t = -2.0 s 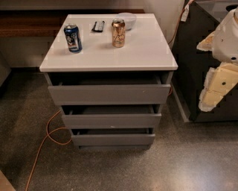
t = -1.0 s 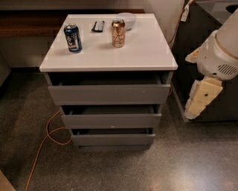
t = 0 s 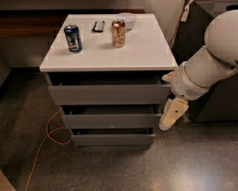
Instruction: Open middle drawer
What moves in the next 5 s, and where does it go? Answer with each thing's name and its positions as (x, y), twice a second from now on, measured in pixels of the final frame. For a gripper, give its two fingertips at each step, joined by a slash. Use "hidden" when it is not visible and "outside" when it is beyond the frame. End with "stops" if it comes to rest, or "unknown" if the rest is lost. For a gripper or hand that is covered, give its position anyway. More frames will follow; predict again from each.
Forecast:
robot gripper: (163, 78)/(163, 128) (149, 86)/(151, 132) (144, 91)/(145, 135) (135, 97)/(136, 139) (131, 102)/(131, 142) (128, 107)/(128, 145) (125, 111)/(124, 147) (120, 114)/(120, 150) (118, 115)/(118, 150) (116, 115)/(117, 149) (115, 115)/(116, 148)

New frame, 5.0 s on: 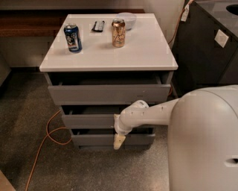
robot gripper: (115, 115)/(116, 148) (114, 112)/(115, 144) (113, 111)/(115, 139) (113, 112)/(114, 133) (113, 115)/(113, 126) (112, 116)/(112, 122) stops

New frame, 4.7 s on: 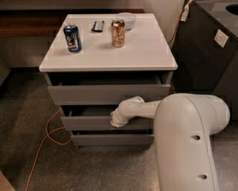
gray wooden drawer: (112, 118) (112, 118) (112, 118) (112, 118) (112, 118) (111, 118) (111, 119) (112, 120) (112, 121) (112, 124) (112, 126)
robot gripper: (112, 116)/(112, 122) (112, 115)/(111, 123) (112, 116)/(112, 123) (112, 116)/(112, 123) (112, 116)/(112, 123) (111, 117)/(111, 123) (111, 117)/(110, 125) (111, 117)/(111, 130) (109, 120)/(108, 136) (106, 124)/(105, 140) (105, 128)/(104, 139)

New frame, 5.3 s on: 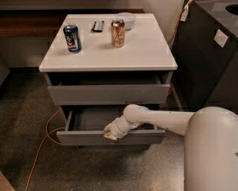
gray wooden drawer: (112, 126) (112, 128) (112, 129) (112, 131) stops
robot gripper: (105, 130)/(105, 136) (104, 132)/(104, 138) (103, 135)/(103, 141) (102, 133)/(101, 147) (103, 124)/(102, 148) (105, 123)/(104, 143) (105, 129)/(106, 131) (106, 129)/(106, 131) (106, 131)/(107, 133) (105, 134)/(106, 136) (103, 138)/(104, 139)

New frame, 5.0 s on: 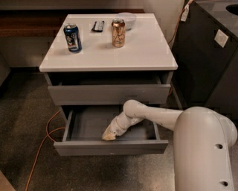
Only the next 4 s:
gray wooden drawer: (112, 132) (112, 135) (112, 136) (112, 137) (112, 138) (112, 140) stops
robot gripper: (103, 138)/(104, 139) (101, 142)/(102, 144) (100, 144)/(101, 146) (99, 147)/(99, 148) (97, 149)/(98, 151) (95, 152)/(96, 154) (93, 154)/(94, 156) (95, 150)/(96, 151) (99, 143)/(99, 145)

